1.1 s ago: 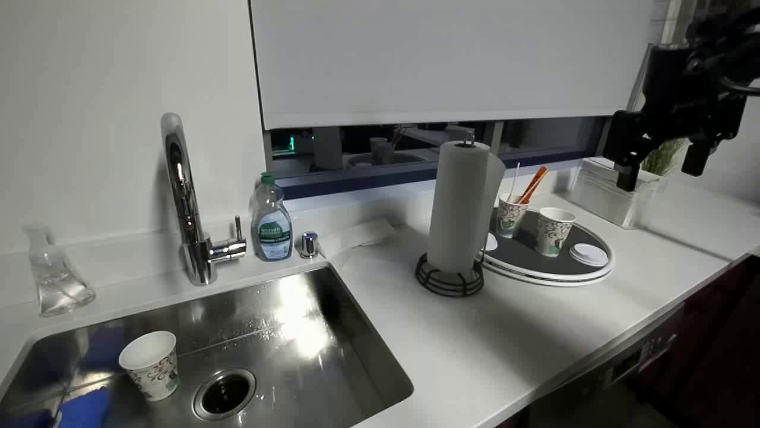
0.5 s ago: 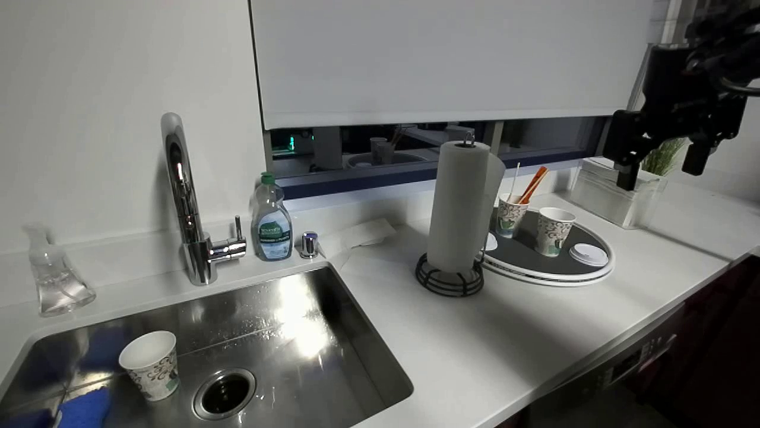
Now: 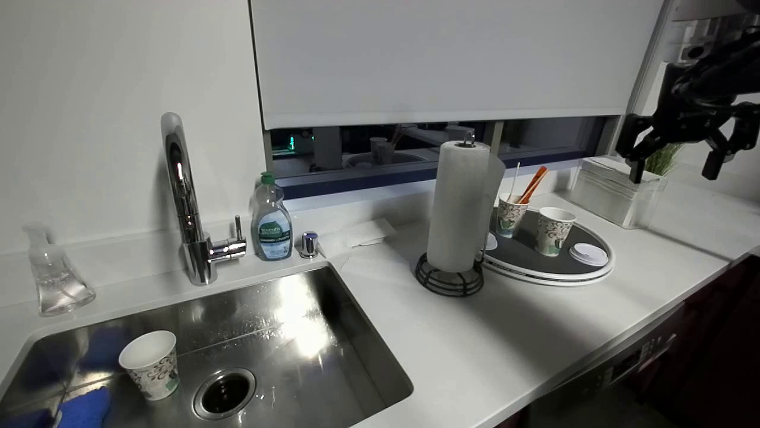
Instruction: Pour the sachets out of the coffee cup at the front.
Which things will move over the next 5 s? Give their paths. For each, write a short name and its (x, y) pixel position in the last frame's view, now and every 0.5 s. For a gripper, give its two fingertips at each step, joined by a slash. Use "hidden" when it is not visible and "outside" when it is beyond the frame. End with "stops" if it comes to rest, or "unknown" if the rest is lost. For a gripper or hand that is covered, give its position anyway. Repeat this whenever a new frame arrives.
floral paper coffee cup: (553, 231) (553, 231) (553, 231) (553, 231) (553, 231) (553, 231) (553, 231) (553, 231) (566, 222) (583, 209) (586, 181)
gripper: (706, 177)/(638, 181) (718, 190)/(657, 182) (691, 198)/(636, 191) (644, 188)/(601, 176) (603, 202)/(567, 189) (600, 209)/(564, 196) (588, 223)/(553, 211) (575, 230)/(558, 224) (571, 219)/(569, 218) (605, 196)/(603, 195) (616, 134)/(614, 134)

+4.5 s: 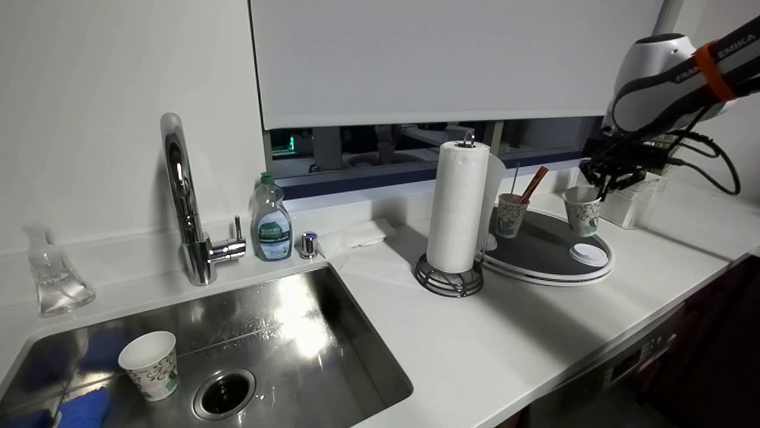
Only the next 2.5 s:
floral paper coffee cup: (583, 210) (586, 183) (588, 156) (590, 138) hidden hidden
gripper: (601, 199)/(600, 199) (617, 137)/(615, 137) (600, 123)/(599, 124) (591, 122)/(589, 123) (570, 130)/(569, 131) (572, 119)/(571, 120)

